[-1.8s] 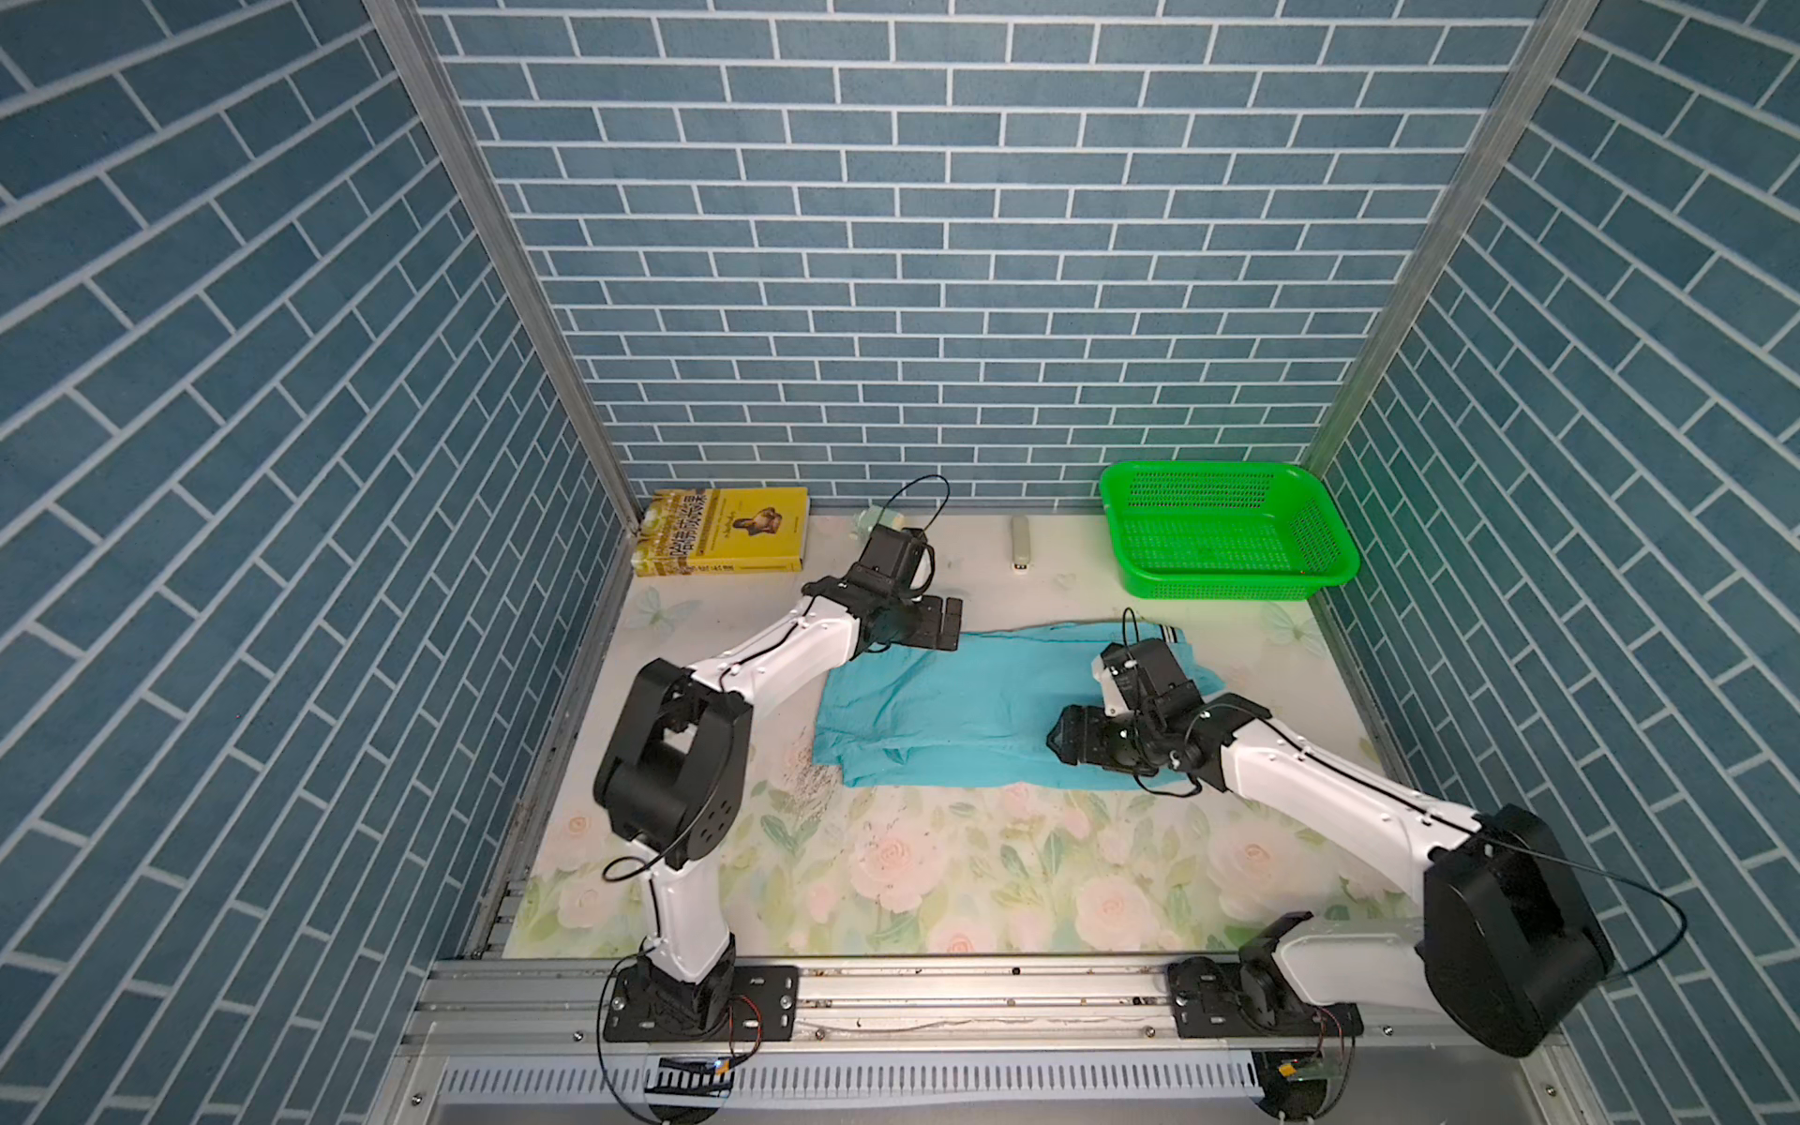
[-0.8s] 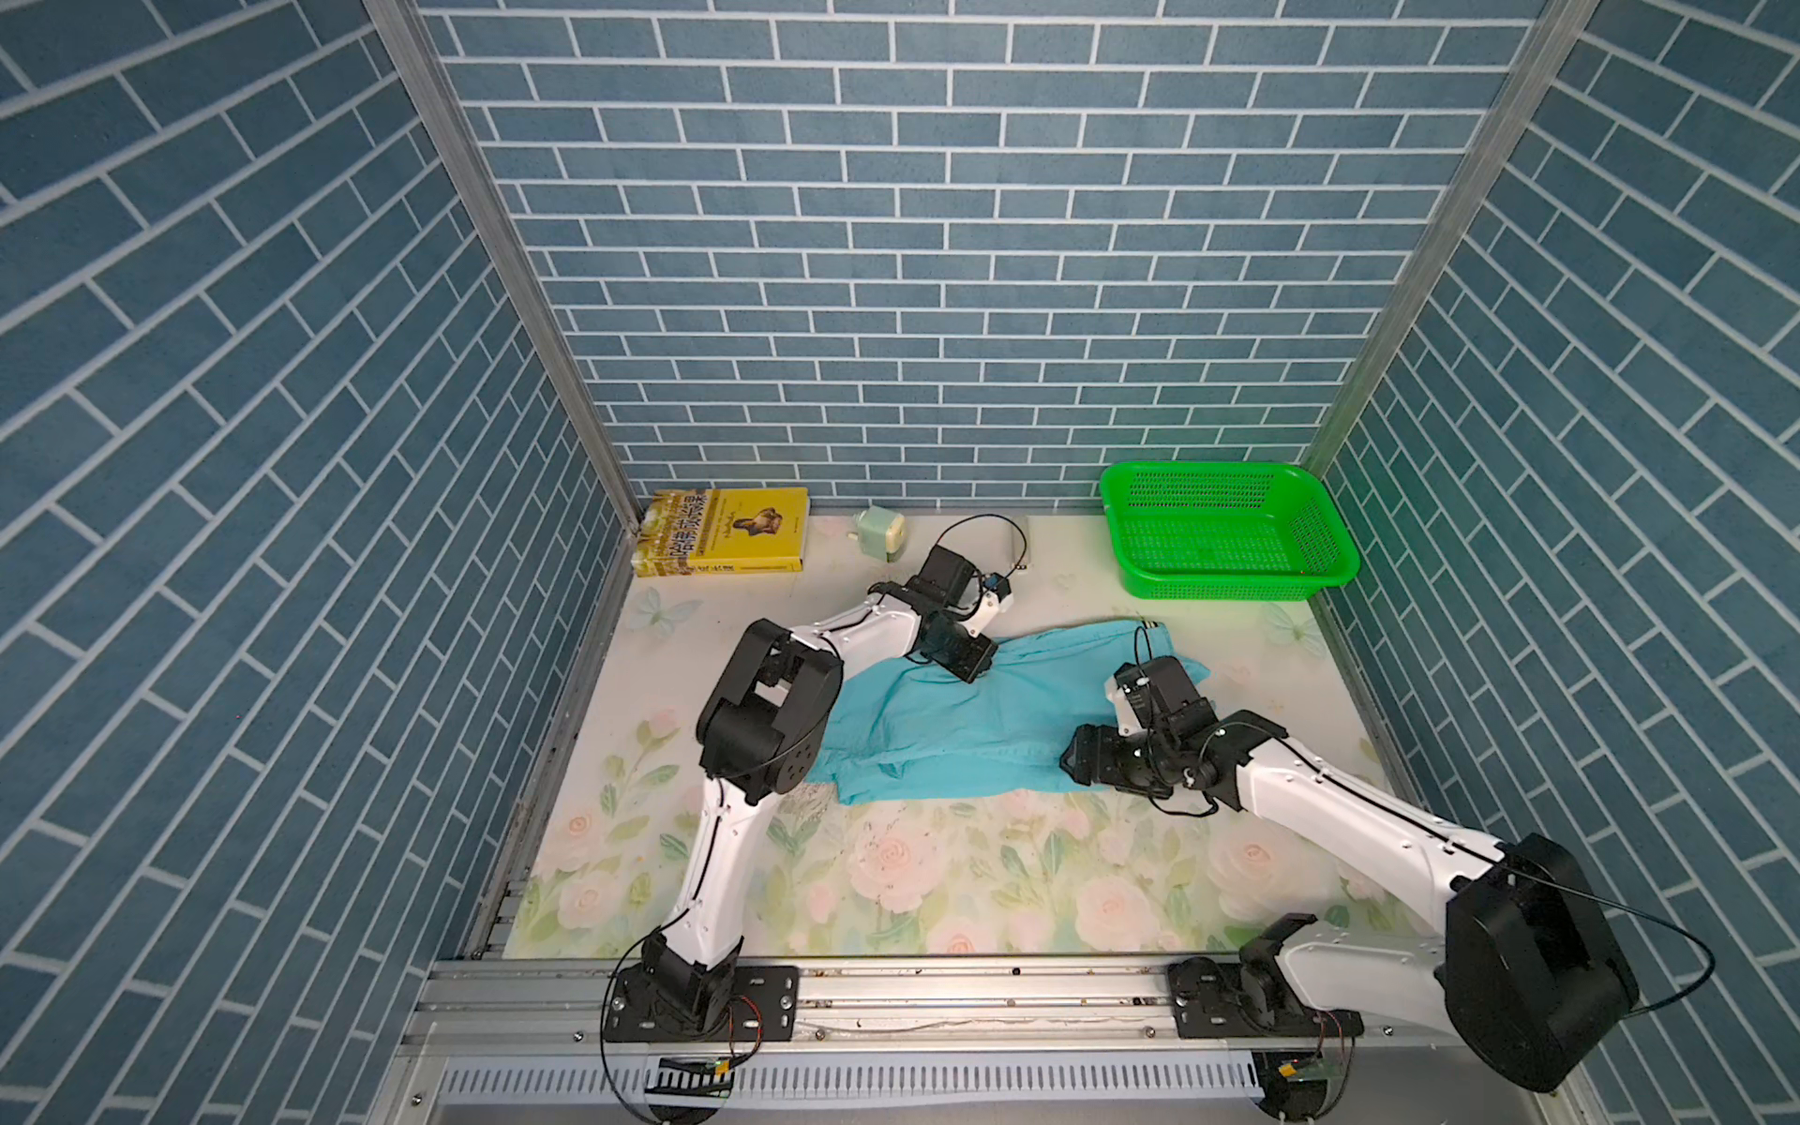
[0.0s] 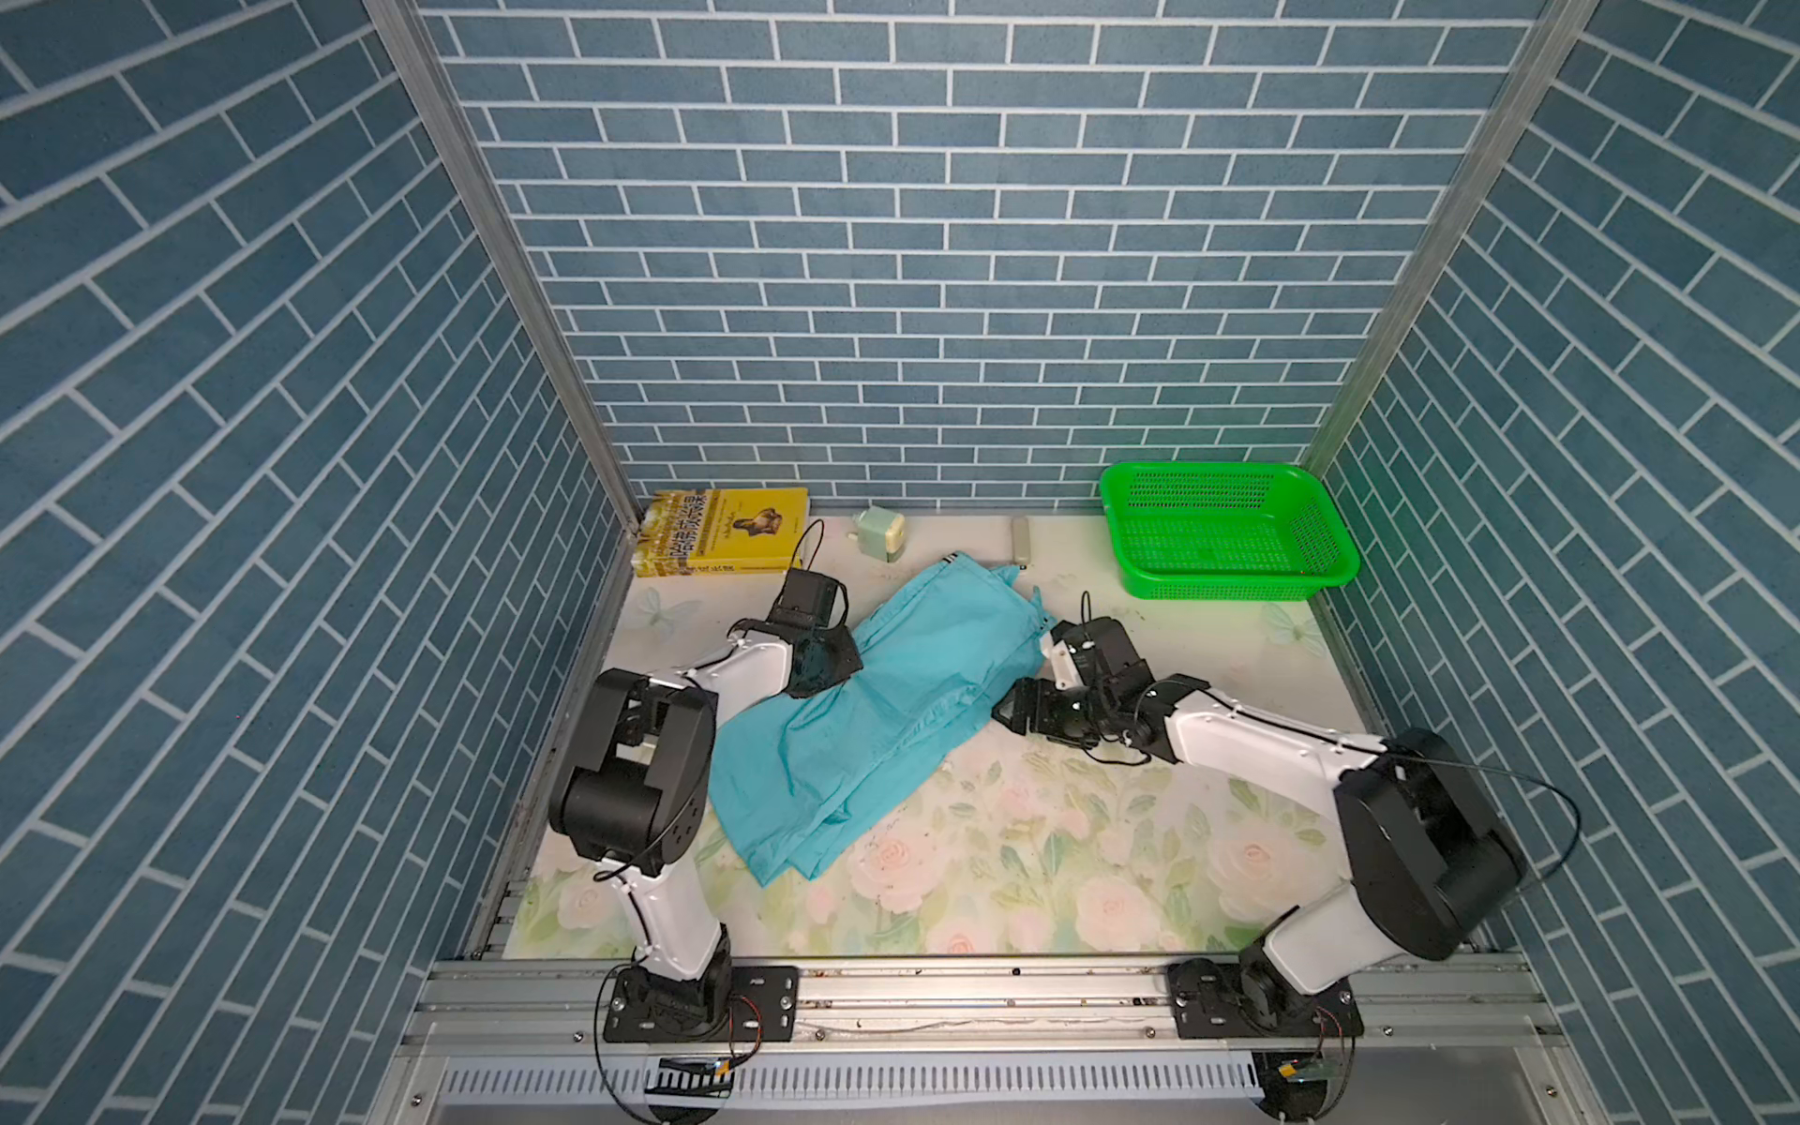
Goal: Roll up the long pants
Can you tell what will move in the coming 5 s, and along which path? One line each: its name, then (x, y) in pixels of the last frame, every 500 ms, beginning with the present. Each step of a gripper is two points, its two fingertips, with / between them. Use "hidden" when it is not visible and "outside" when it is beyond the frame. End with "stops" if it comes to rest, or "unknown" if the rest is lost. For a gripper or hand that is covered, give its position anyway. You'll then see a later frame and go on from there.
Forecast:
turquoise long pants: (877, 709) (874, 715) (903, 719) (949, 725) (965, 728) (965, 728) (968, 723) (988, 707) (1000, 701) (1012, 698) (1021, 700)
left gripper: (852, 675)/(858, 661) (869, 675)/(877, 663) (909, 701)/(915, 686) (956, 741)/(957, 710) (960, 778)/(967, 731) (945, 797)/(959, 744) (955, 818)/(972, 765) (1003, 877)/(1030, 836) (997, 852)/(1001, 833) (1011, 847)/(1010, 832) (1048, 847)/(1069, 820)
right gripper: (993, 709)/(1015, 734) (956, 647)/(971, 667) (939, 601)/(951, 616) (971, 576)/(979, 595) (1007, 694)/(1022, 720) (1010, 828)/(1029, 860) (1024, 847)/(1036, 881) (1087, 815)/(1093, 841) (1113, 800)/(1118, 823) (1128, 762)/(1137, 787) (1129, 704)/(1147, 737)

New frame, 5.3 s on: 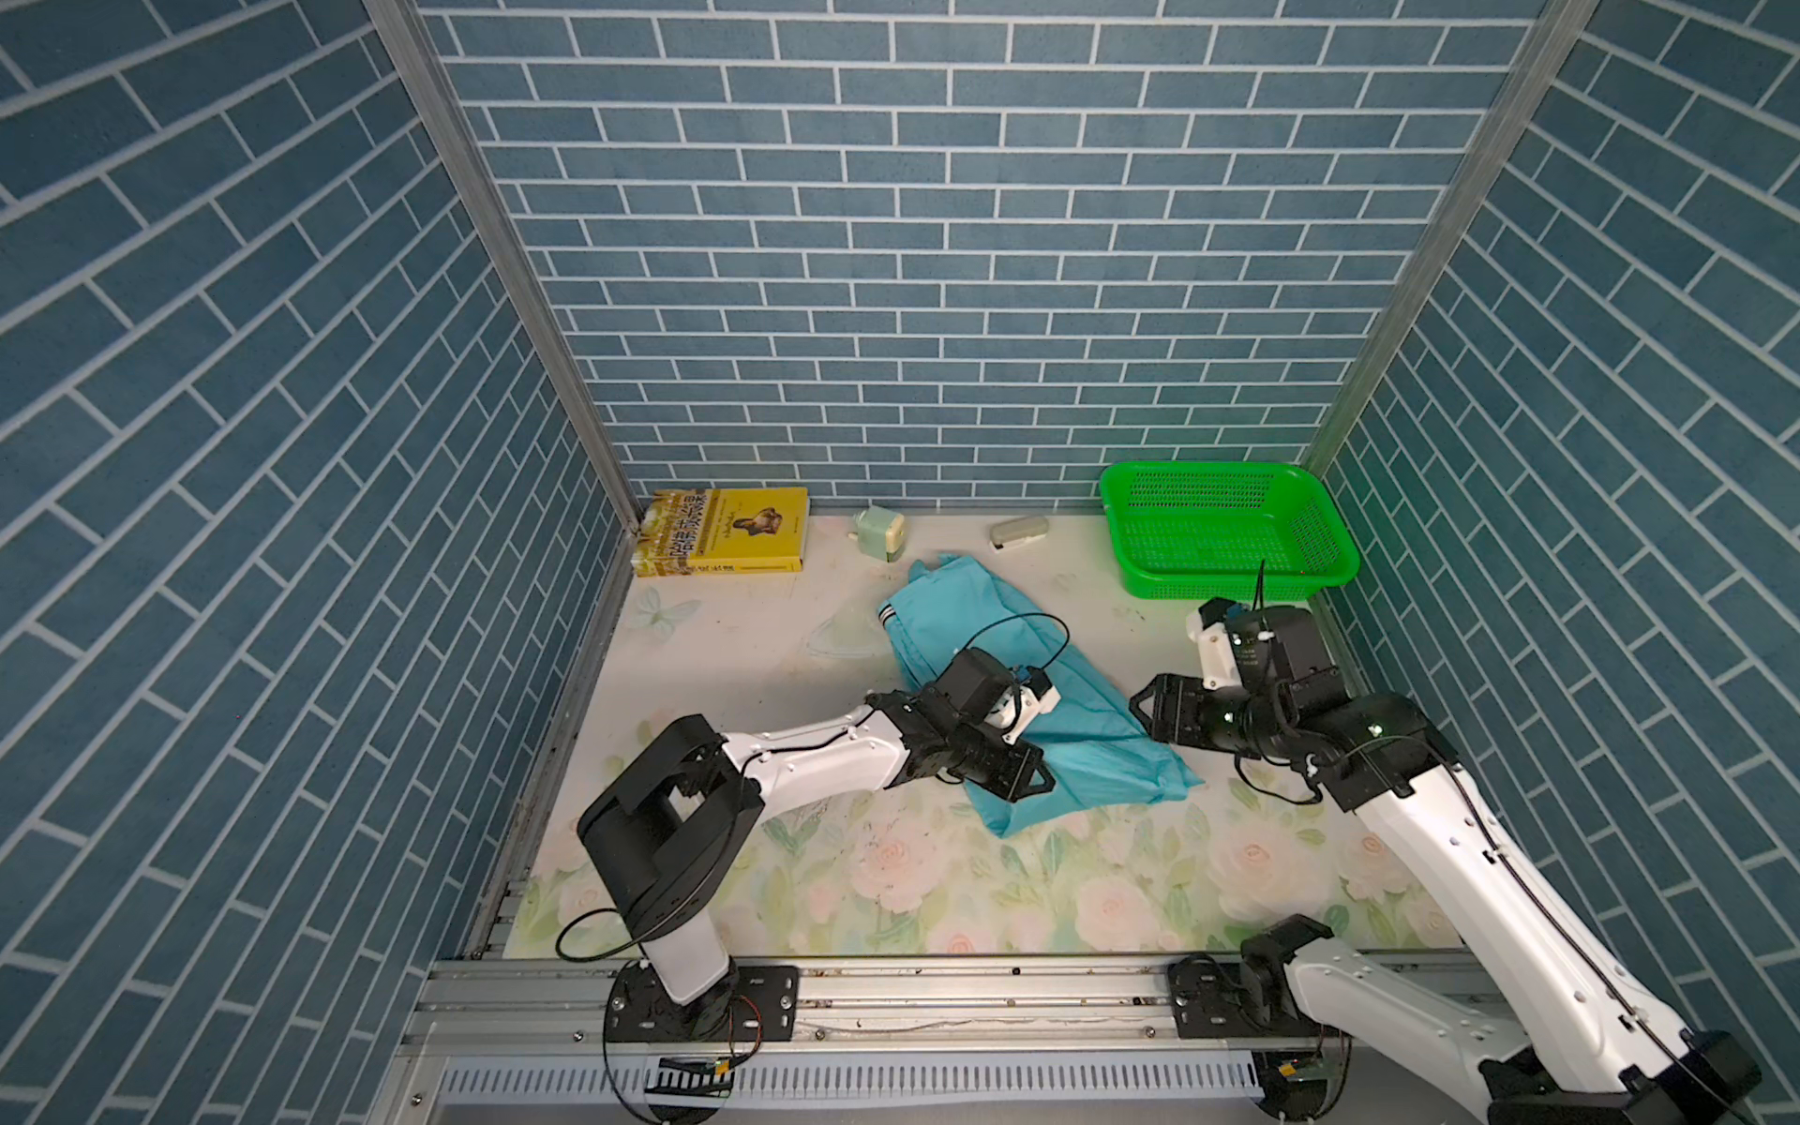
left gripper: (1041, 793)/(1052, 779) (1038, 801)/(1050, 790) (1042, 825)/(1055, 812) (1052, 874)/(1068, 857) (1066, 825)/(1080, 811) (1080, 777)/(1092, 766) (1074, 772)/(1084, 760) (1063, 776)/(1072, 765) (1059, 803)/(1076, 787) (1055, 830)/(1080, 809) (1055, 848)/(1084, 824)
right gripper: (1131, 700)/(1153, 737) (1128, 778)/(1155, 816) (1124, 764)/(1154, 822) (1144, 765)/(1170, 796) (1143, 721)/(1169, 752) (1142, 678)/(1167, 709) (1112, 681)/(1135, 708) (1074, 695)/(1094, 717) (1069, 691)/(1088, 712) stops

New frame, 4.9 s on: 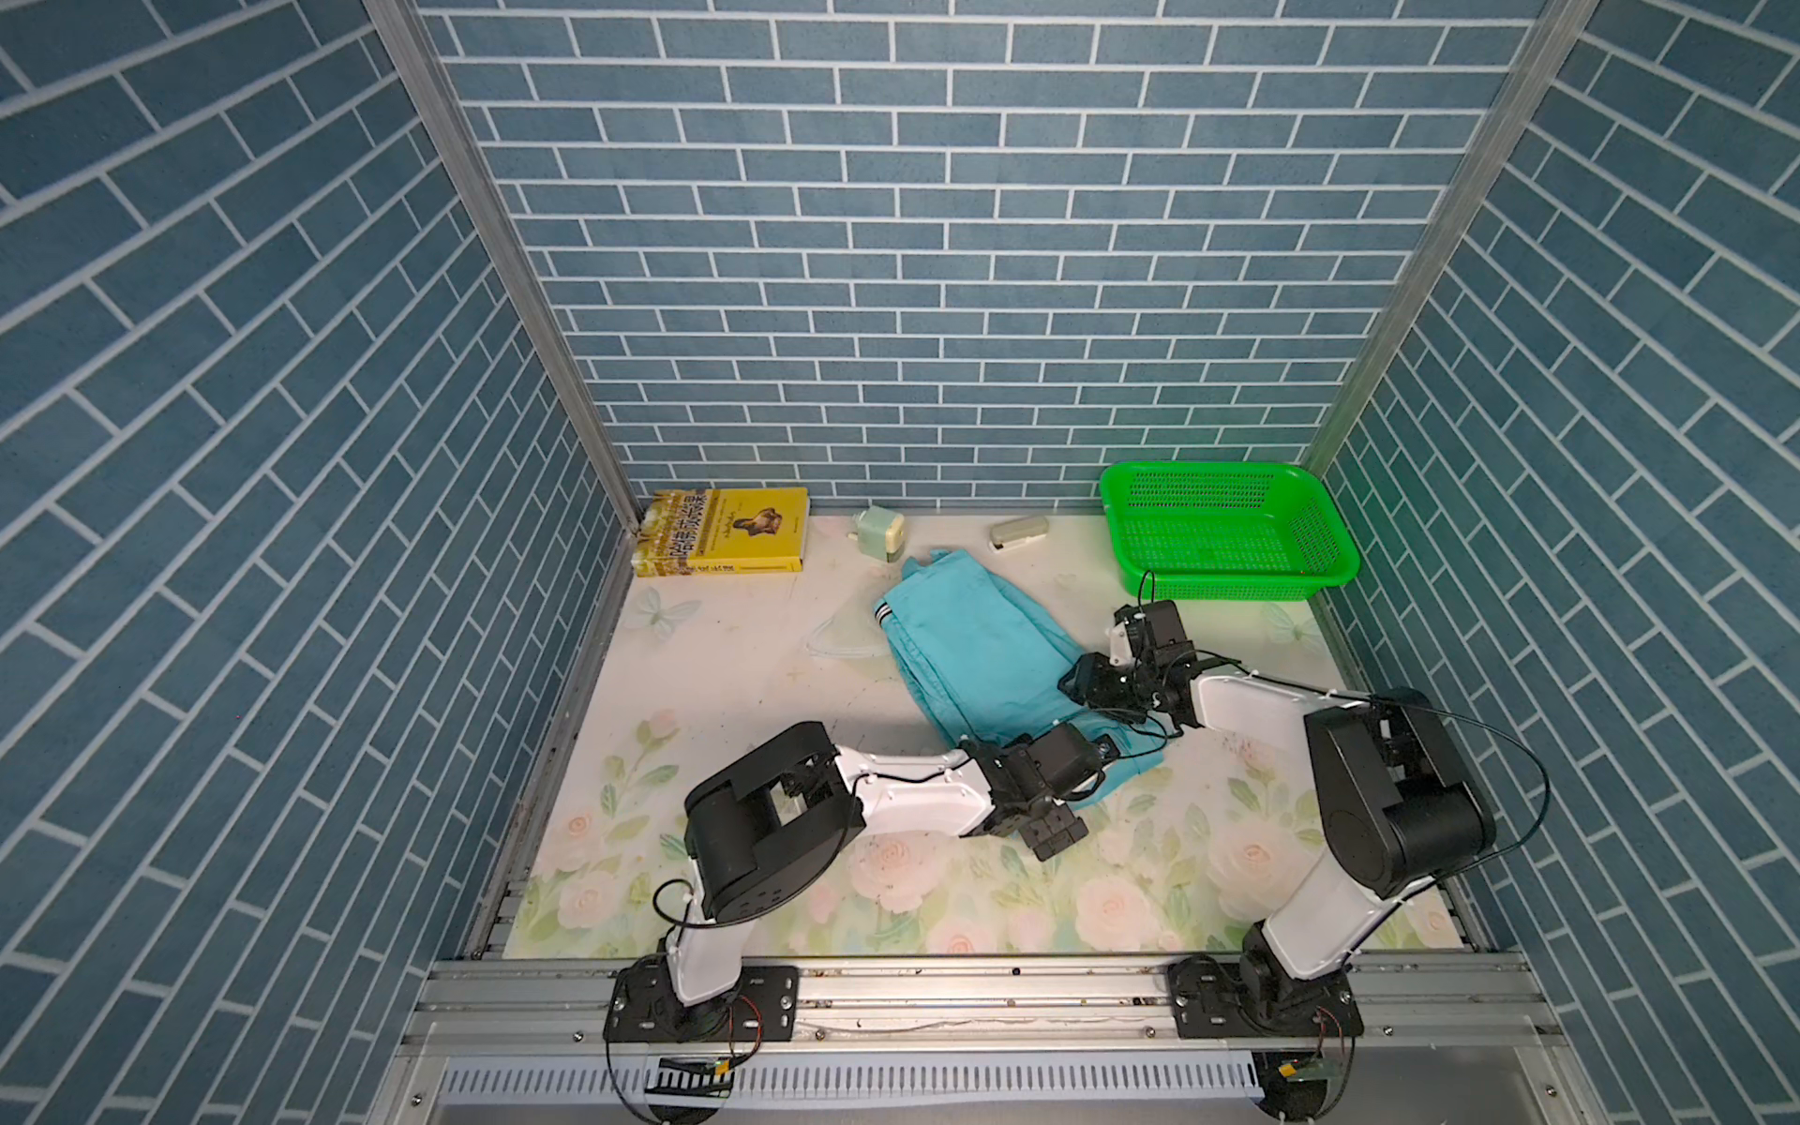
left gripper: (1052, 852)/(1083, 827) (1067, 833)/(1090, 814) (1082, 815)/(1097, 801) (1080, 792)/(1090, 782) (1071, 780)/(1079, 772) (1065, 789)/(1077, 777) (1068, 789)/(1083, 774) (1077, 778)/(1093, 761) (1090, 763)/(1104, 749) (1088, 752)/(1099, 742) (1058, 755)/(1069, 742)
right gripper: (1060, 683)/(1077, 703) (1095, 679)/(1115, 701) (1131, 674)/(1152, 698) (1140, 686)/(1160, 709) (1119, 706)/(1149, 731) (1117, 721)/(1145, 741) (1124, 716)/(1145, 733) (1126, 699)/(1147, 718) (1124, 681)/(1146, 703) (1106, 673)/(1131, 698) (1074, 683)/(1097, 708)

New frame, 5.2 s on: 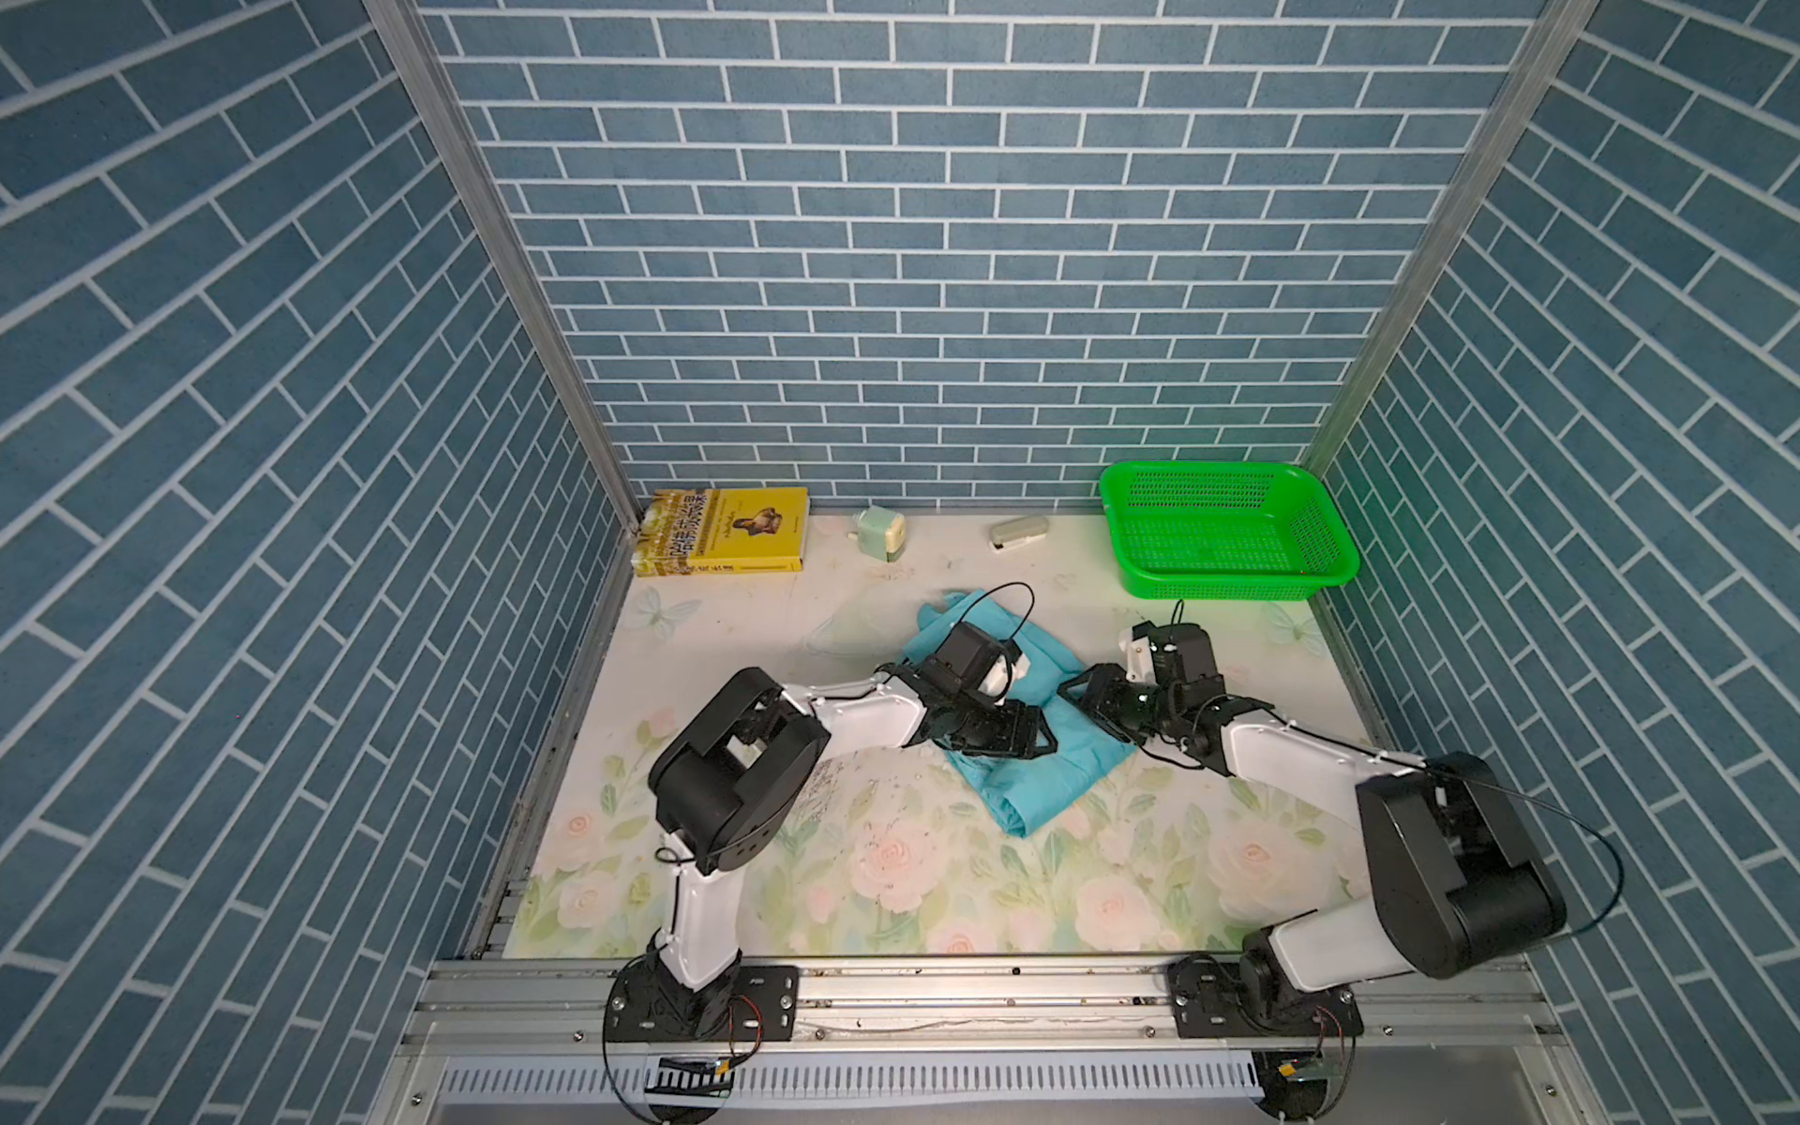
turquoise long pants: (1018, 712) (1012, 703) (1012, 700) (1035, 712) (1055, 722) (1062, 726) (1053, 719) (1043, 712) (1043, 709) (1055, 706) (1087, 729)
left gripper: (1046, 757)/(1057, 742) (1074, 810)/(1105, 771) (1057, 841)/(1088, 813) (1059, 824)/(1085, 794) (1072, 792)/(1087, 773) (1080, 778)/(1093, 762) (1078, 795)/(1103, 768) (1077, 813)/(1114, 773) (1046, 832)/(1083, 804) (1046, 810)/(1077, 779) (1071, 798)/(1091, 777)
right gripper: (1060, 686)/(1083, 712) (1077, 678)/(1094, 712) (1052, 689)/(1072, 714) (1081, 669)/(1103, 692) (1106, 670)/(1129, 693) (1111, 675)/(1134, 698) (1091, 673)/(1114, 701) (1072, 672)/(1094, 703) (1049, 667)/(1072, 692) (1072, 664)/(1094, 686) (1098, 691)/(1123, 716)

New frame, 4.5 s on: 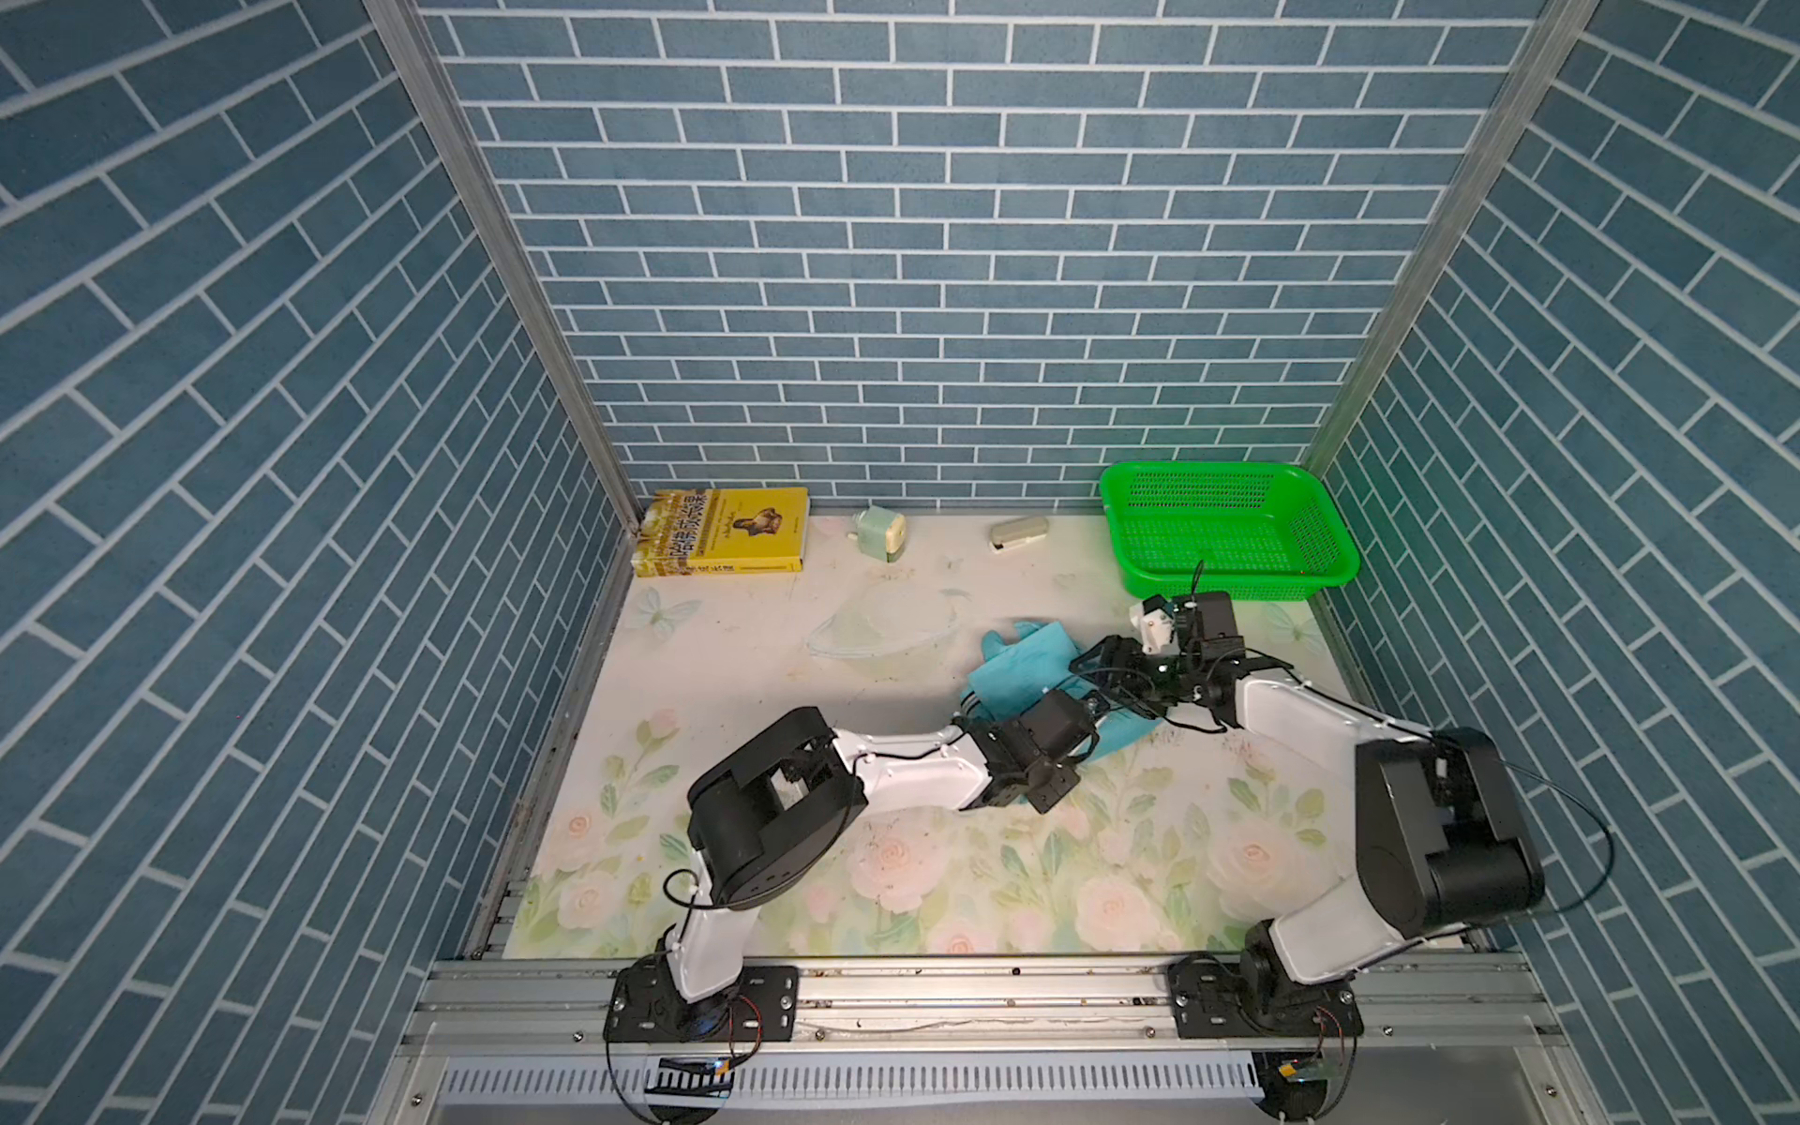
turquoise long pants: (1055, 706) (1087, 729) (1119, 752) (1122, 751) (1118, 741) (1106, 729) (1103, 697) (1112, 625) (1156, 485) (1171, 472) (1174, 489)
left gripper: (1046, 810)/(1077, 779) (1071, 798)/(1091, 777) (1095, 787)/(1105, 774) (1100, 779)/(1108, 771) (1096, 772)/(1105, 762) (1091, 764)/(1101, 753) (1057, 754)/(1076, 740) (971, 733)/(1011, 712) (948, 740)/(993, 717) (952, 742)/(997, 719) (966, 739)/(1010, 718)
right gripper: (1072, 664)/(1094, 686) (1098, 691)/(1123, 716) (1125, 717)/(1153, 745) (1119, 734)/(1147, 762) (1112, 728)/(1137, 755) (1106, 721)/(1131, 747) (1112, 692)/(1135, 714) (1123, 615)/(1145, 637) (1171, 471)/(1191, 498) (1190, 458)/(1208, 486) (1189, 481)/(1206, 507)

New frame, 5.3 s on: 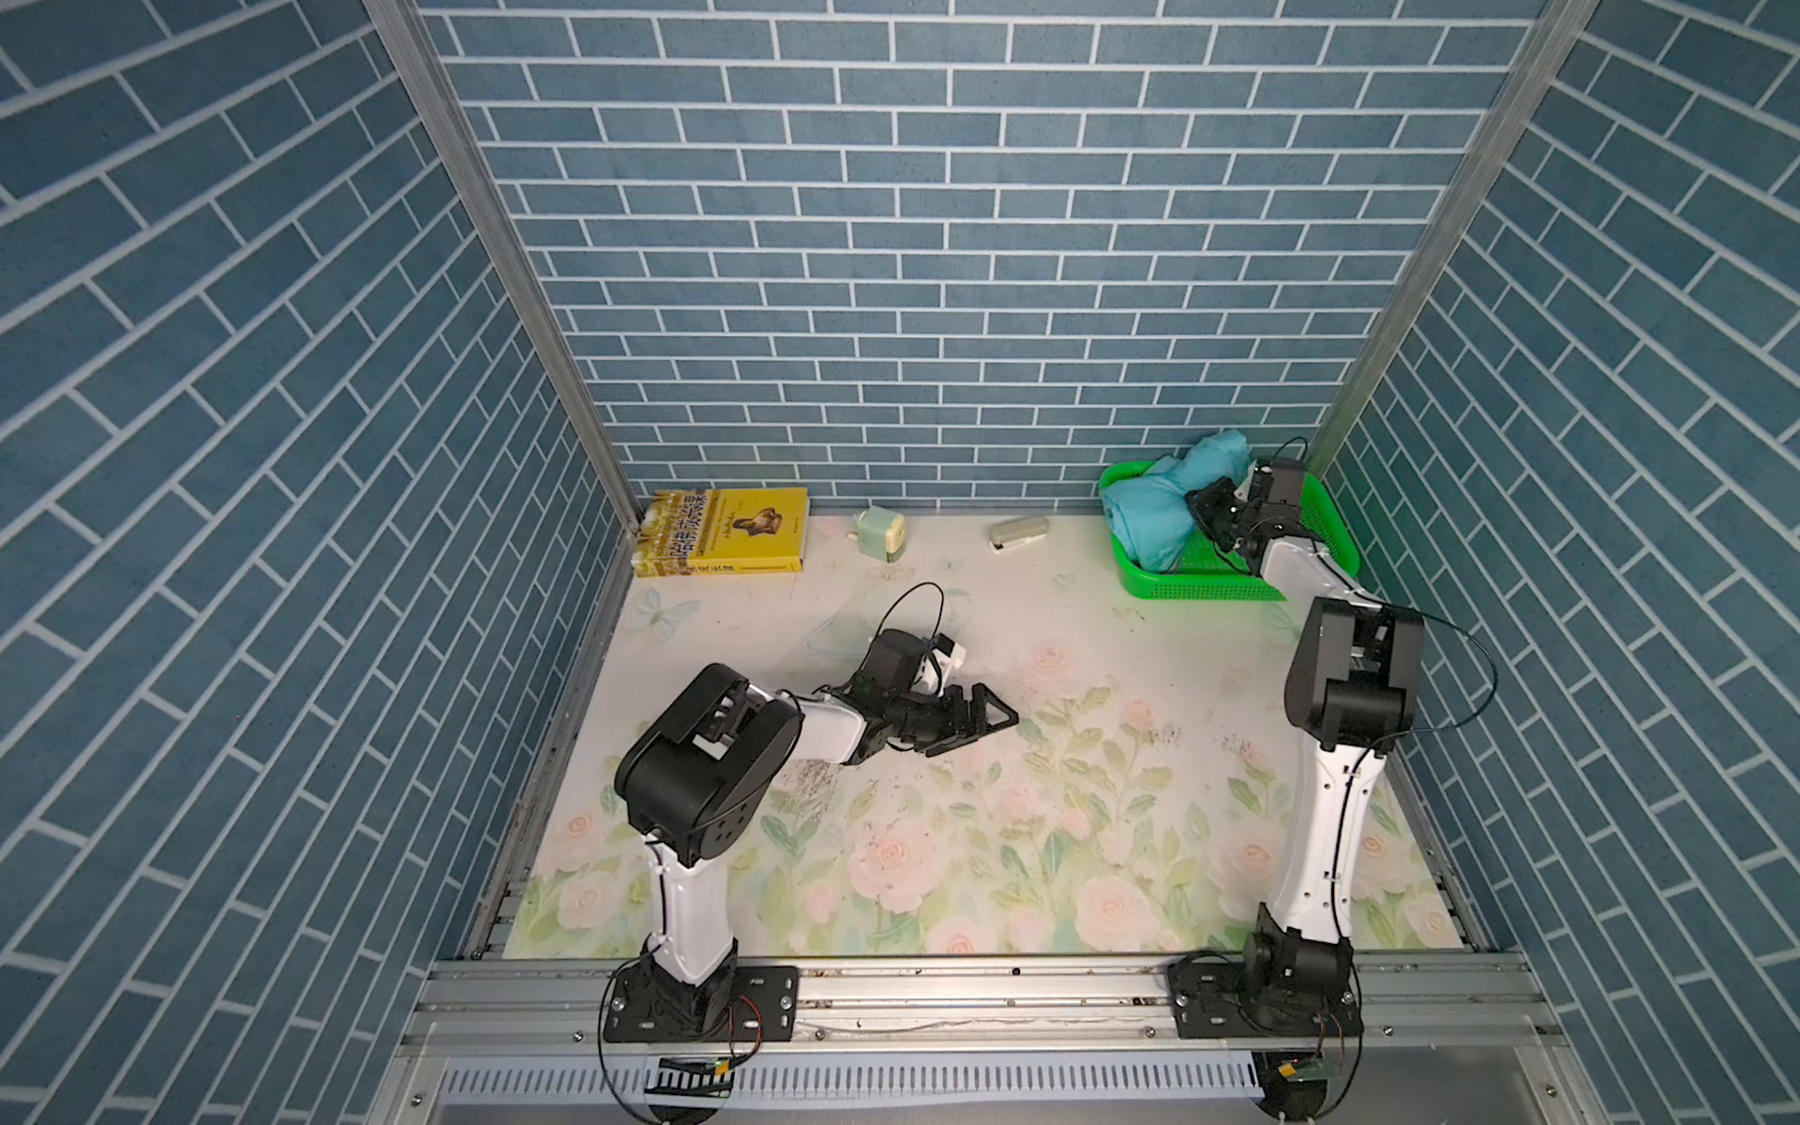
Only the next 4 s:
turquoise long pants: (1176, 501) (1211, 544) (1215, 555) stops
left gripper: (976, 737)/(1018, 717) (982, 737)/(1025, 717) (982, 733)/(1026, 714) (982, 723)/(1024, 703) (922, 641)/(948, 624) (683, 669)/(799, 652) (657, 646)/(739, 619) (685, 627)/(769, 610) (678, 667)/(757, 650)
right gripper: (1187, 498)/(1204, 523) (1224, 539)/(1239, 567) (1226, 543)/(1246, 574) (1223, 543)/(1254, 585) (1218, 577)/(1237, 613) (1221, 678)/(1254, 728) (1197, 656)/(1258, 690) stops

